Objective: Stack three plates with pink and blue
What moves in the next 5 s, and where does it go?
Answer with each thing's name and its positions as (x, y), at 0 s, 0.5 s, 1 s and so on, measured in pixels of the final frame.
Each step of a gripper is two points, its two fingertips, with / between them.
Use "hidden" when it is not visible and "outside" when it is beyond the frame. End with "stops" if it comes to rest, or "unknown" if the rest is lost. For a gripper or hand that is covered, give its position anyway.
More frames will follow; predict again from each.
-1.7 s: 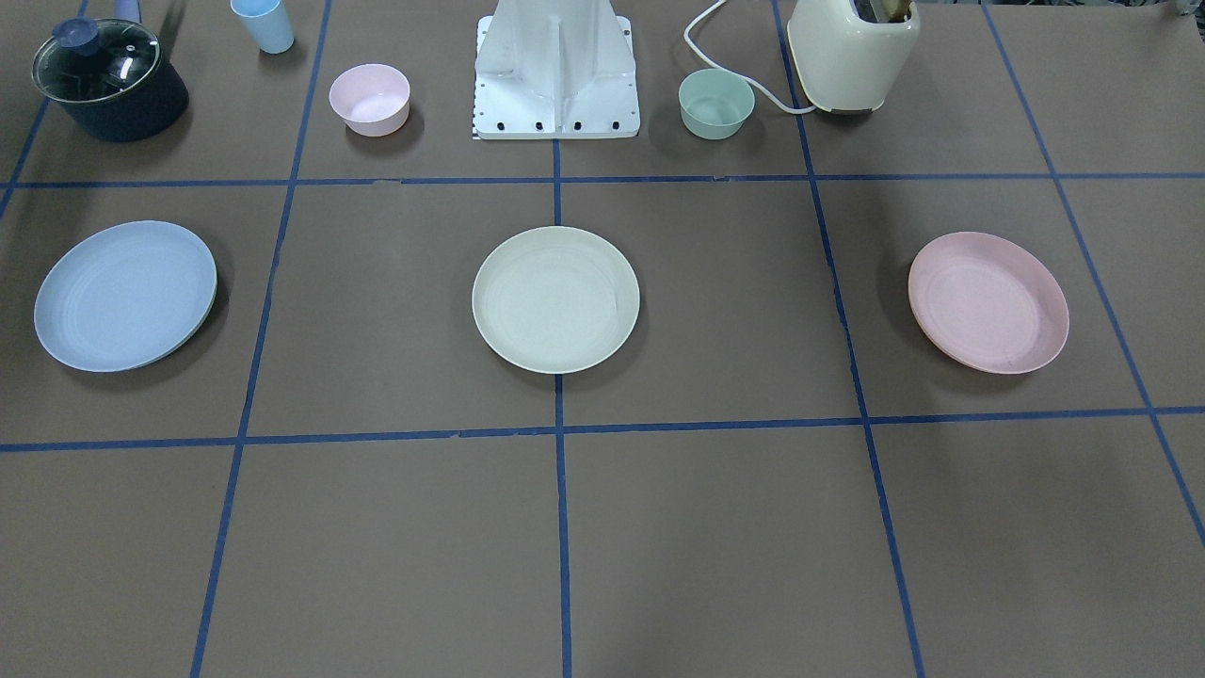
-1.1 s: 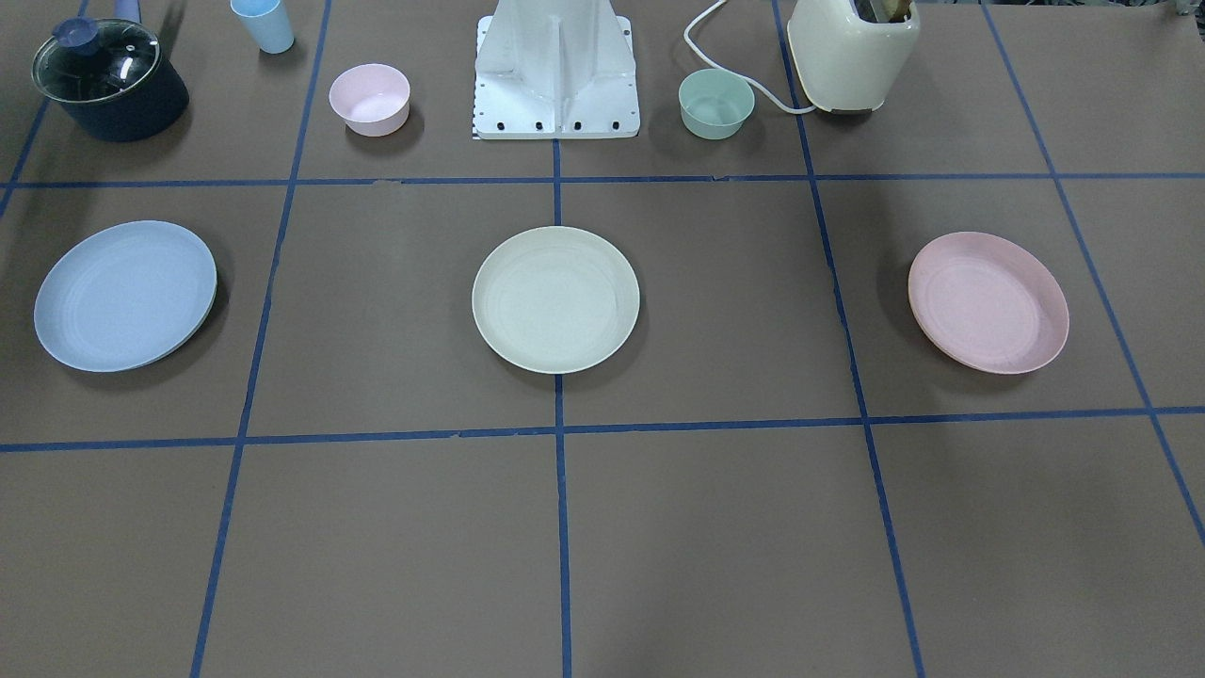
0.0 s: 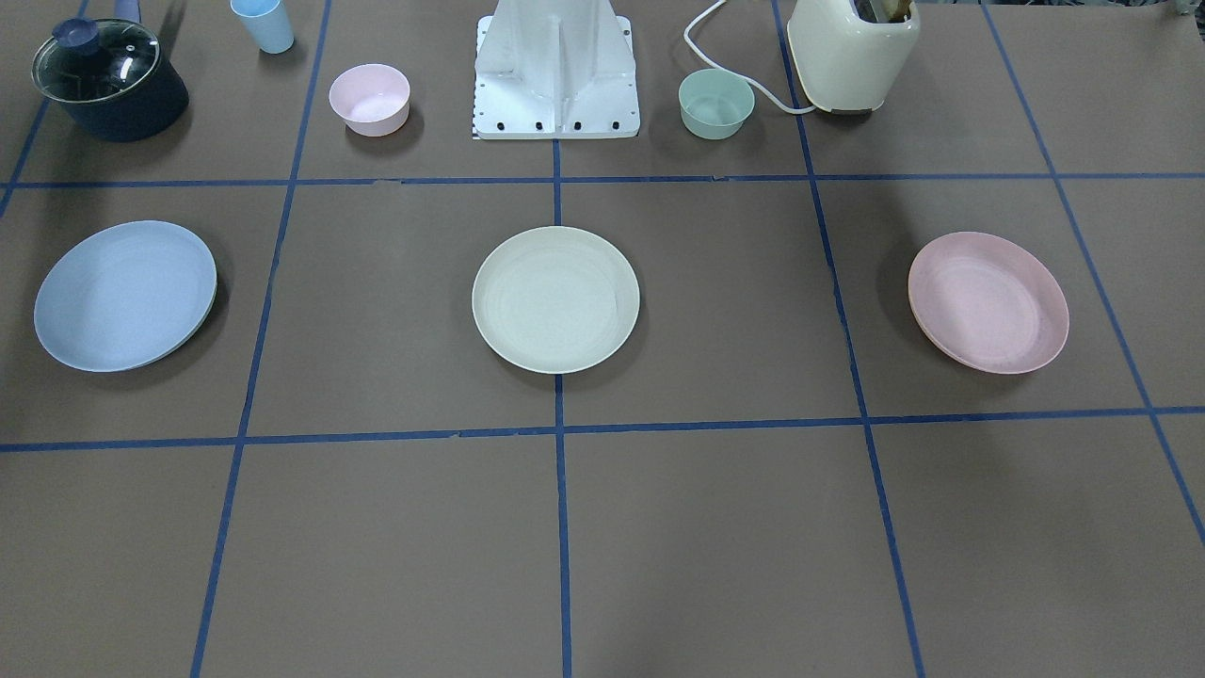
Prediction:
pink plate: (988, 301) (988, 301) (988, 301) (988, 301) (988, 301) (988, 301) (963, 291) (923, 295) (848, 300) (735, 299) (586, 292)
robot's left gripper: outside outside outside (1166, 337)/(1102, 312) (1111, 337)/(1054, 315) (1069, 332)/(1031, 316) (1040, 321)/(1035, 319) (1005, 332)/(1002, 330) (910, 341)/(907, 339) (707, 319)/(704, 318) (643, 314)/(640, 313)

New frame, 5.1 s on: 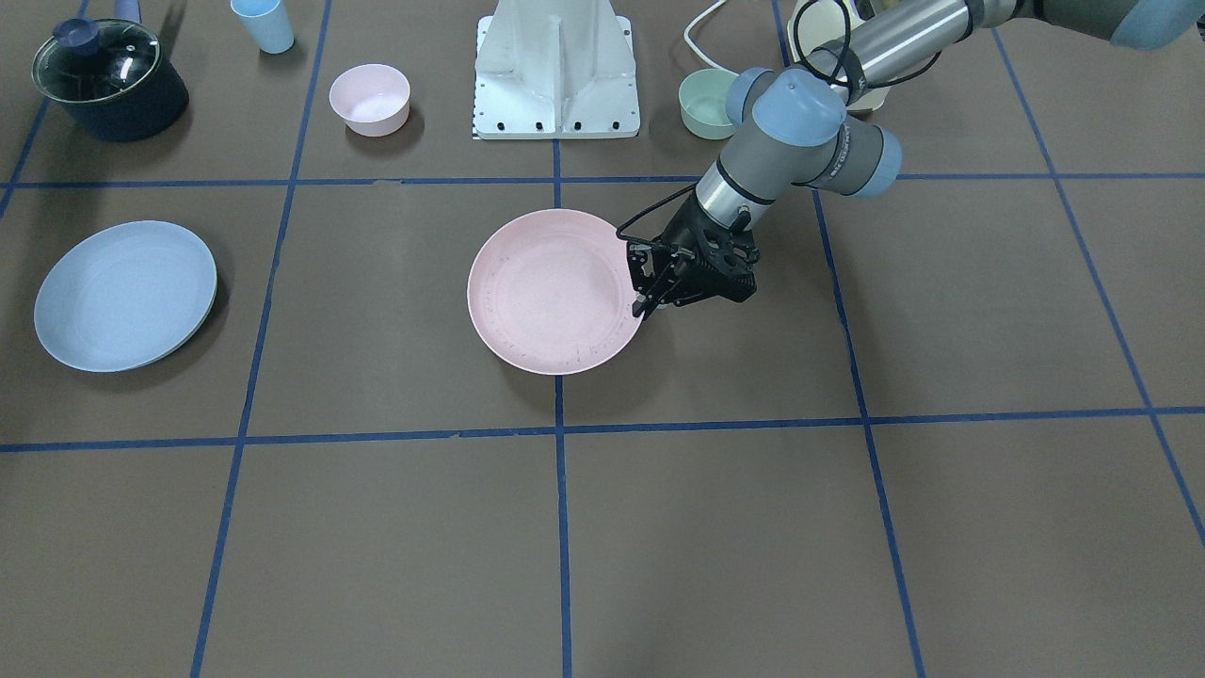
blue plate: (124, 296) (124, 296) (124, 296) (124, 296) (124, 296) (124, 296) (124, 296) (136, 296) (197, 296) (257, 296) (417, 301)
robot's left gripper: (639, 313)/(636, 312) (640, 315)/(626, 309) (697, 330)/(638, 303) (892, 369)/(816, 328) (1203, 405)/(1105, 352) outside/(1189, 338) outside/(1191, 336) outside/(1191, 336) outside/(1191, 335) outside outside
robot's right gripper: outside outside outside outside outside (55, 270)/outside (64, 276)/(33, 276) (54, 282)/(45, 282) (93, 282)/(90, 283) (189, 284)/(187, 284) (316, 293)/(314, 293)

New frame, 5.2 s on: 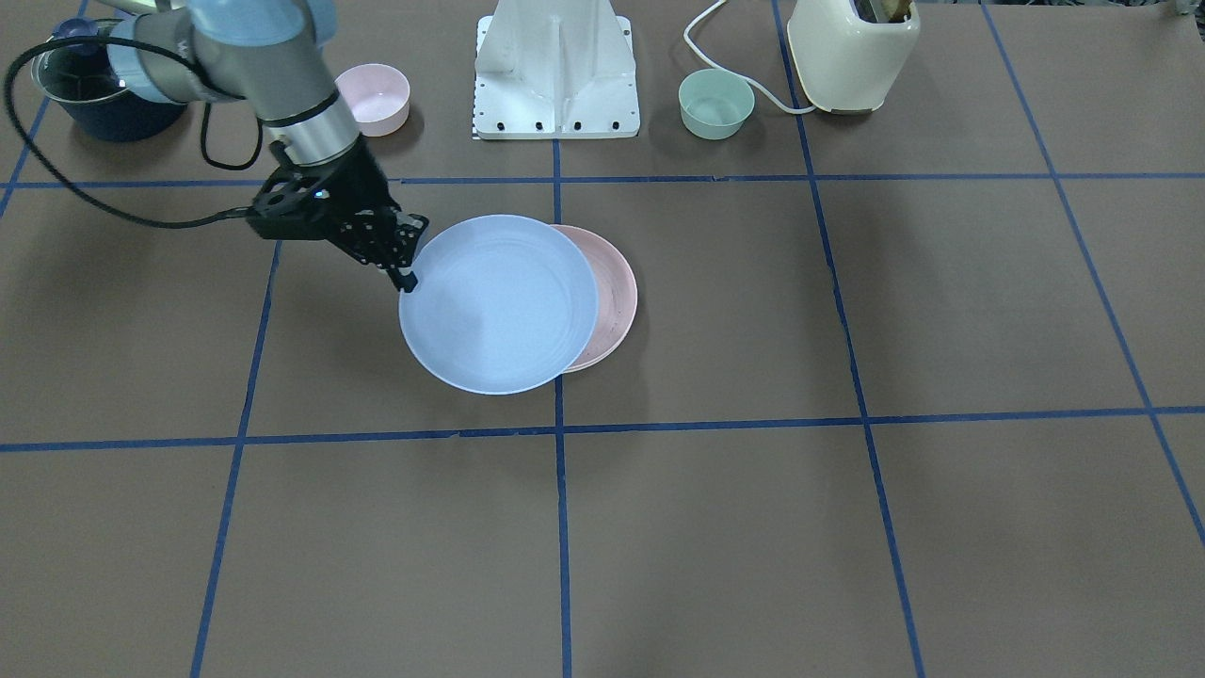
blue plate: (499, 303) (545, 280) (552, 286) stops
robot's right gripper: (403, 285)/(400, 284) (468, 257)/(466, 257) (478, 263)/(462, 262) (468, 283)/(403, 278) (314, 329)/(230, 327) (52, 373)/outside outside outside outside stops

